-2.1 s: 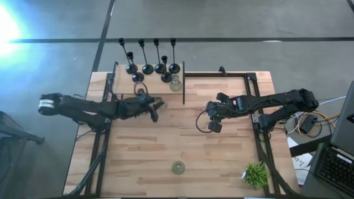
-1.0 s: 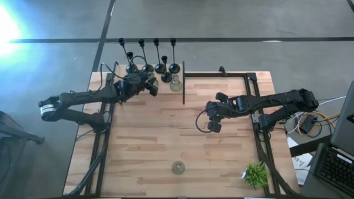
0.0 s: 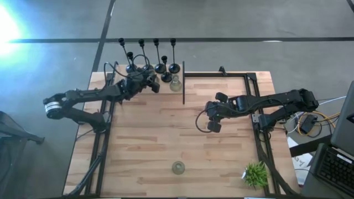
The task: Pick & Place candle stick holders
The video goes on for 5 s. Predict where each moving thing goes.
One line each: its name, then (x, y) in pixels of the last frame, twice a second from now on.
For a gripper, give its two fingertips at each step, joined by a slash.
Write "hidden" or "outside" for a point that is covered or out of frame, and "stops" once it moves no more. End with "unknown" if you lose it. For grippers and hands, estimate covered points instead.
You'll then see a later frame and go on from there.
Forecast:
robot's left gripper: (152, 72)/(155, 75) (151, 72)/(155, 74) (151, 72)/(157, 76) (150, 71)/(156, 75) (149, 70)/(154, 75) (146, 100)/(145, 107) (148, 131)/(146, 139) (155, 144)/(152, 152) (168, 159)/(163, 166) (175, 164)/(170, 171) (181, 165)/(176, 172)
robot's right gripper: (207, 115)/(208, 111) (207, 115)/(208, 111) (207, 115)/(208, 111) (207, 115)/(208, 111) (207, 115)/(208, 111) (200, 126)/(201, 122) (189, 142)/(189, 139) (190, 136)/(190, 132) (196, 128)/(197, 124) (201, 126)/(201, 123) (200, 125)/(200, 121)

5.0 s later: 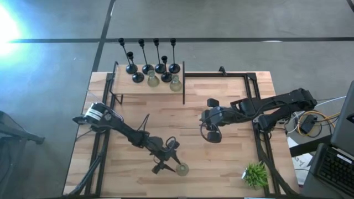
small ribbed glass holder: (183, 169) (182, 171) (180, 174) (181, 173) (185, 168) (178, 146) (162, 123) (144, 101) (130, 91) (123, 89) (123, 87)
robot's left gripper: (181, 165)/(176, 172) (184, 168)/(179, 174) (184, 172)/(178, 177) (184, 173)/(180, 176) (189, 166)/(186, 170) (186, 149)/(184, 154) (162, 110)/(163, 114) (141, 92)/(144, 95) (127, 85)/(131, 87) (119, 83)/(124, 84) (119, 83)/(123, 83)

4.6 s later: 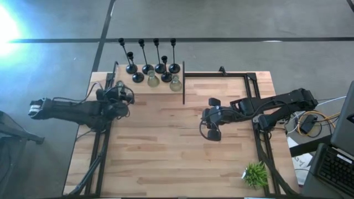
robot's left gripper: (119, 83)/(123, 84) (119, 82)/(123, 82) (122, 80)/(126, 81) (122, 80)/(126, 81) (121, 80)/(126, 80) (119, 79)/(126, 80) (118, 79)/(127, 80) (117, 76)/(128, 78) (125, 73)/(133, 80) (144, 109)/(144, 123) (152, 129)/(152, 143)
robot's right gripper: (201, 124)/(201, 120) (200, 121)/(201, 117) (200, 121)/(201, 117) (201, 121)/(201, 118) (202, 122)/(202, 118) (202, 122)/(202, 118) (202, 122)/(202, 118) (202, 122)/(202, 118) (202, 121)/(202, 118) (201, 125)/(201, 122) (197, 133)/(197, 132)

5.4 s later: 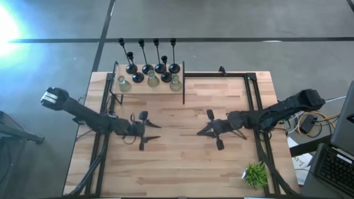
robot's left gripper: (161, 128)/(161, 137) (161, 122)/(161, 124) (162, 126)/(162, 126) (165, 129)/(165, 129) (165, 129)/(165, 130) (164, 129)/(164, 130) (164, 127)/(164, 128) (157, 121)/(157, 122) (143, 121)/(142, 122) (139, 124)/(138, 125) (140, 118)/(140, 119)
robot's right gripper: (197, 134)/(197, 134) (198, 124)/(198, 124) (202, 128)/(202, 128) (199, 131)/(199, 131) (196, 132)/(196, 132) (206, 94)/(206, 94) (186, 116)/(186, 116) (193, 147)/(193, 147) stops

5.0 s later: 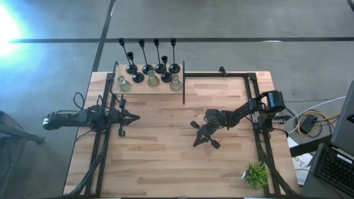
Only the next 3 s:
robot's right gripper: (193, 147)/(193, 147) (193, 147)/(193, 147) (199, 138)/(199, 138) (217, 111)/(217, 111) (223, 116)/(223, 116) (226, 116)/(226, 116) (223, 118)/(223, 118)

